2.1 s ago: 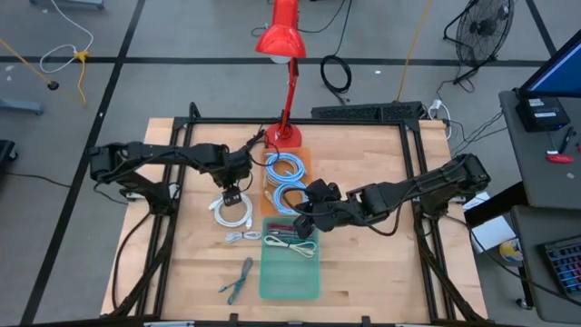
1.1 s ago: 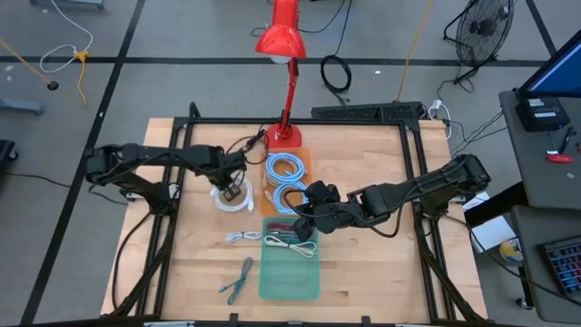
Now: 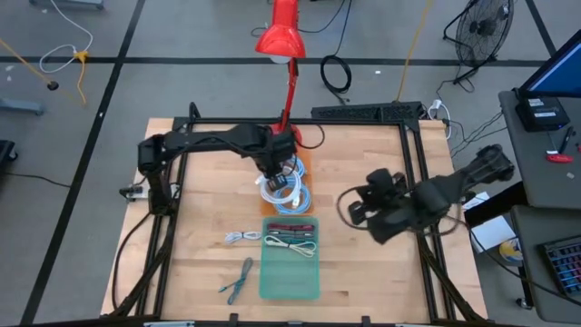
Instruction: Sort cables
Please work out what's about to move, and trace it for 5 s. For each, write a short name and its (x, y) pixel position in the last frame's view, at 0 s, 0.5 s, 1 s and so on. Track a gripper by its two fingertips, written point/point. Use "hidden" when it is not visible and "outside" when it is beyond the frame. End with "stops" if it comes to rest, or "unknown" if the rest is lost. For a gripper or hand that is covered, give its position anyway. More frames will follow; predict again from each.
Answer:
white coiled cable: (280, 186) (284, 189) (288, 193) stops
robot's left gripper: (274, 170)/(275, 172) (286, 176)/(287, 177) (280, 177)/(281, 179) (281, 183)/(282, 184) (280, 181)/(281, 183) (278, 180)/(281, 184) (280, 174)/(285, 181) (320, 183)/(320, 183) (307, 189)/(307, 189) (311, 194)/(311, 194) (306, 195)/(306, 195)
robot's right gripper: (357, 187)/(357, 187) (365, 195)/(365, 195) (362, 206)/(362, 206) stops

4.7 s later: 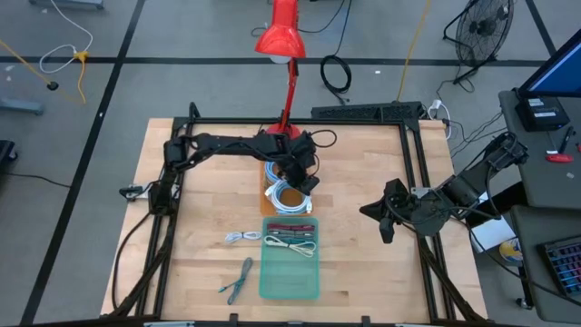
small white bundled cable: (243, 236) (243, 236) (243, 236) (243, 236) (243, 236) (243, 236) (243, 236) hidden (275, 263) (294, 281) (292, 268)
robot's left gripper: (309, 194)/(309, 194) (307, 195)/(307, 195) (309, 187)/(309, 188) (279, 196)/(279, 196) (240, 228)/(240, 228) (238, 235)/(239, 242) (239, 234)/(239, 244) (226, 228)/(226, 229) (267, 270)/(267, 271) (288, 287)/(288, 288) (292, 275)/(292, 276)
robot's right gripper: (360, 210)/(360, 210) (360, 209)/(360, 209) (360, 209)/(360, 209) (360, 209)/(360, 209) (359, 204)/(359, 204) (355, 199)/(355, 199) (349, 203)/(349, 203) (349, 203)/(349, 203) (348, 197)/(348, 197) (348, 198)/(348, 198) (348, 203)/(348, 203)

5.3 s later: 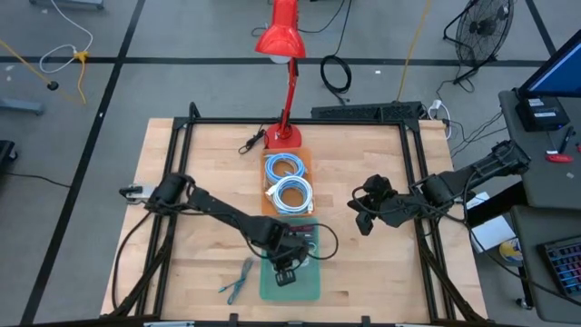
small white bundled cable: (291, 261) (294, 256) (287, 273) (289, 268) stops
robot's left gripper: (287, 266)/(288, 267) (285, 263)/(285, 263) (281, 277)/(281, 277) (285, 271)/(285, 273) (284, 267)/(285, 275) (296, 260)/(298, 269) (256, 283)/(261, 293) (235, 275)/(242, 282) (230, 272)/(231, 273) (263, 243)/(264, 244) (284, 247)/(284, 248)

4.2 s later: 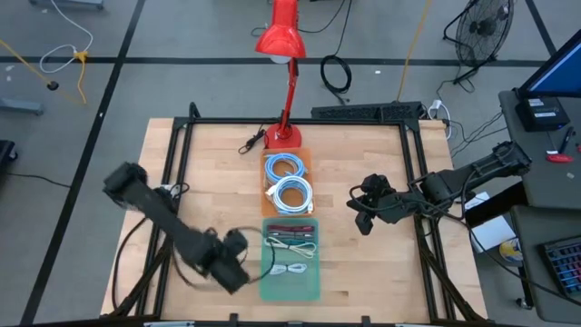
robot's left gripper: (231, 259)/(231, 260) (277, 237)/(277, 237) (284, 250)/(284, 251) (290, 256)/(290, 257) (288, 254)/(288, 255) (285, 252)/(284, 258) (298, 256)/(298, 263) (293, 287)/(293, 287) (289, 279)/(289, 279) (283, 267)/(283, 267) (280, 255)/(280, 255)

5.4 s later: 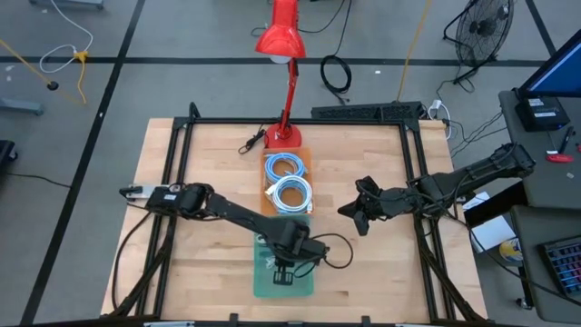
robot's left gripper: (283, 261)/(283, 261) (304, 241)/(304, 241) (291, 208)/(291, 208) (276, 177)/(276, 177) (259, 173)/(259, 173) (253, 177)/(253, 177) (236, 233)/(236, 233) (239, 258)/(239, 258) (248, 252)/(248, 252) (253, 244)/(253, 244) (255, 243)/(255, 243)
robot's right gripper: (338, 211)/(338, 211) (338, 211)/(338, 211) (336, 210)/(336, 210) (351, 179)/(351, 179) (361, 177)/(361, 177) (371, 172)/(371, 172) (368, 177)/(368, 177) (353, 212)/(353, 212) (343, 221)/(343, 221) stops

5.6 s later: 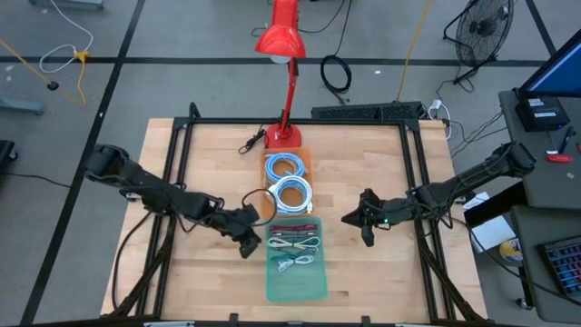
robot's left gripper: (262, 242)/(262, 242) (251, 241)/(251, 241) (250, 245)/(250, 245) (255, 256)/(255, 256) (256, 254)/(256, 254) (259, 245)/(259, 245) (260, 238)/(260, 238) (261, 237)/(261, 237) (262, 234)/(262, 234) (260, 234)/(260, 234) (257, 232)/(257, 232)
robot's right gripper: (341, 220)/(341, 220) (347, 244)/(347, 244) (328, 257)/(328, 257) (323, 254)/(323, 254) (320, 246)/(320, 246) (318, 247)/(318, 247) (317, 247)/(317, 247) (317, 247)/(317, 247) (316, 242)/(316, 242) (315, 239)/(315, 239) (320, 238)/(320, 238)

